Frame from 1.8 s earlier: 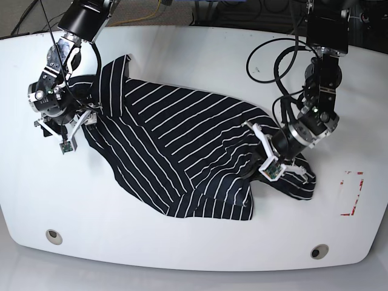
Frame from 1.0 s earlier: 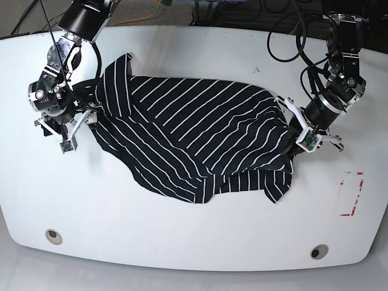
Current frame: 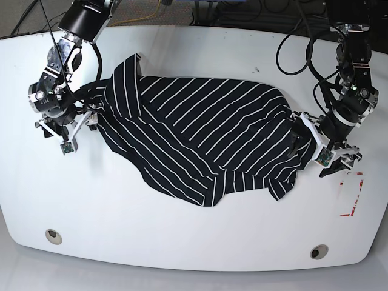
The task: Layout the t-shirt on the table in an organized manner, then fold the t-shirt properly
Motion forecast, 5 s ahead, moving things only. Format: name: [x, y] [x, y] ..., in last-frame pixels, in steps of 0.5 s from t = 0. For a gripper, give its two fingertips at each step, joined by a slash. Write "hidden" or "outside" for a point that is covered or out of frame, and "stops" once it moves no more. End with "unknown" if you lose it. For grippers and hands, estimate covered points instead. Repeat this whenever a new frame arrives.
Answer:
navy striped t-shirt: [199, 133] [199, 133] [199, 133] [199, 133] [199, 133] [199, 133] [199, 133] [199, 133] [200, 136] [200, 137] [208, 130]
robot's left gripper: [318, 176]/[291, 159] [322, 193]/[295, 181] [311, 185]/[285, 178] [325, 173]/[301, 173] [304, 169]/[281, 167] [297, 167]/[274, 165] [290, 168]/[282, 167] [289, 176]/[287, 176] [288, 193]/[287, 192] [275, 157]/[273, 156] [303, 120]/[302, 119]

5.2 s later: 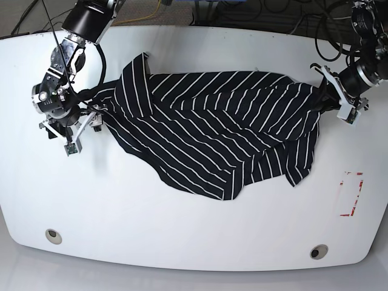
navy striped t-shirt: [213, 126] [216, 122] [216, 122] [216, 122] [216, 122] [214, 123] [208, 129] [199, 144] [200, 146] [200, 127] [200, 116]
robot's left gripper: [312, 111]/[311, 111] [313, 107]/[312, 106] [313, 107]/[312, 106] [313, 107]/[312, 106] [316, 106]/[315, 105] [316, 108]/[315, 107] [322, 139]/[320, 138] [330, 187]/[329, 186] [346, 161]/[345, 161] [349, 104]/[348, 104] [343, 72]/[342, 71]
robot's right gripper: [96, 130]/[73, 135] [119, 132]/[95, 136] [122, 134]/[100, 135] [126, 137]/[105, 137] [141, 136]/[120, 137] [135, 133]/[133, 133] [101, 140]/[100, 140] [82, 163]/[81, 164] [80, 154]/[78, 154] [83, 149]/[82, 149] [85, 134]/[83, 134]

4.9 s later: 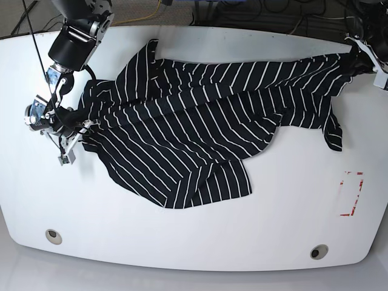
navy striped t-shirt: [200, 118] [198, 111] stops
robot's left gripper: [344, 76]/[343, 76] [355, 71]/[341, 64] [370, 92]/[351, 84] [377, 141]/[357, 135] [350, 165]/[330, 157] [354, 155]/[334, 149] [358, 133]/[338, 127] [331, 143]/[322, 140] [338, 132]/[318, 125] [339, 128]/[319, 121] [361, 113]/[341, 108]
robot's right gripper: [84, 138]/[83, 138] [87, 129]/[80, 130] [91, 132]/[68, 134] [95, 164]/[72, 165] [114, 188]/[93, 186] [132, 186]/[112, 184] [137, 177]/[117, 181] [140, 179]/[118, 189] [138, 173]/[117, 181] [129, 186]/[108, 189] [138, 175]/[118, 177]

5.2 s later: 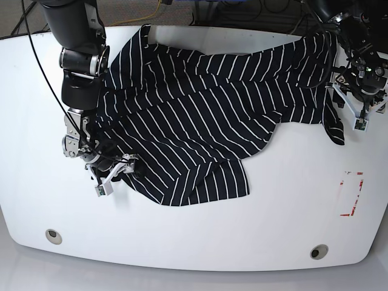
navy striped t-shirt: [197, 109] [197, 109] [197, 109] [197, 109] [197, 109] [197, 109] [197, 109] [197, 109] [197, 109] [195, 109] [188, 111]
robot's left gripper: [362, 113]/[342, 109] [356, 122]/[336, 118] [342, 129]/[322, 125] [331, 131]/[311, 128] [324, 122]/[304, 117] [326, 123]/[306, 118] [326, 128]/[307, 123] [321, 128]/[302, 124] [316, 128]/[314, 128] [324, 137]/[323, 137] [330, 155]/[329, 154]
robot's right gripper: [143, 173]/[123, 175] [142, 169]/[133, 171] [144, 169]/[132, 171] [143, 169]/[133, 171] [139, 169]/[137, 169] [139, 168]/[137, 169] [139, 168]/[137, 168] [139, 168]/[137, 168] [138, 168]/[136, 168] [131, 168]/[129, 168] [108, 168]/[106, 168]

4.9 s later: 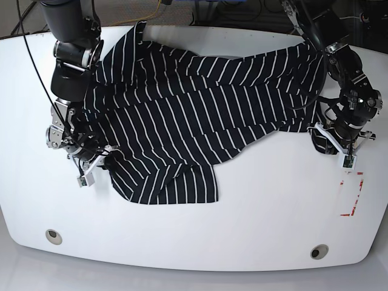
navy striped t-shirt: [189, 110] [184, 112] [184, 112] [184, 112] [184, 112] [184, 112] [184, 112] [185, 113] [184, 117] [182, 121] [179, 122]
robot's left gripper: [330, 155]/[329, 155] [335, 148]/[322, 145] [323, 148]/[302, 142] [302, 144]/[281, 136] [303, 142]/[282, 137] [310, 139]/[289, 134] [306, 135]/[290, 131] [299, 136]/[298, 136] [311, 159]/[309, 158] [316, 167]/[314, 166] [330, 166]/[328, 166]
robot's right gripper: [111, 168]/[109, 168] [110, 168]/[108, 168] [114, 168]/[112, 168] [115, 168]/[113, 168] [115, 168]/[113, 168] [115, 167]/[113, 167] [115, 167]/[113, 167] [115, 167]/[113, 167] [108, 166]/[106, 166] [96, 163]/[94, 163] [87, 161]/[85, 161]

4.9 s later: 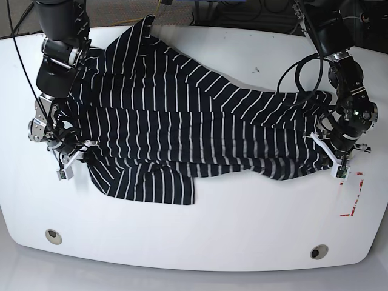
navy striped t-shirt: [179, 122] [180, 123] [180, 124] [178, 127] [178, 128] [178, 128] [178, 128] [178, 128] [178, 128] [177, 132] [177, 142]
robot's left gripper: [325, 167]/[323, 167] [333, 167]/[331, 166] [343, 176]/[341, 176] [342, 180]/[326, 177] [350, 183]/[324, 179] [340, 180]/[312, 167] [316, 149]/[300, 139] [305, 143]/[304, 142] [276, 140]/[275, 139] [266, 150]/[265, 150] [268, 165]/[267, 165]
robot's right gripper: [90, 162]/[88, 162] [86, 161]/[84, 161] [85, 161]/[83, 161] [84, 160]/[81, 160] [85, 169]/[63, 169] [99, 163]/[74, 171] [115, 139]/[91, 147] [103, 136]/[102, 137] [110, 125]/[110, 125] [111, 135]/[111, 135] [104, 151]/[104, 151]

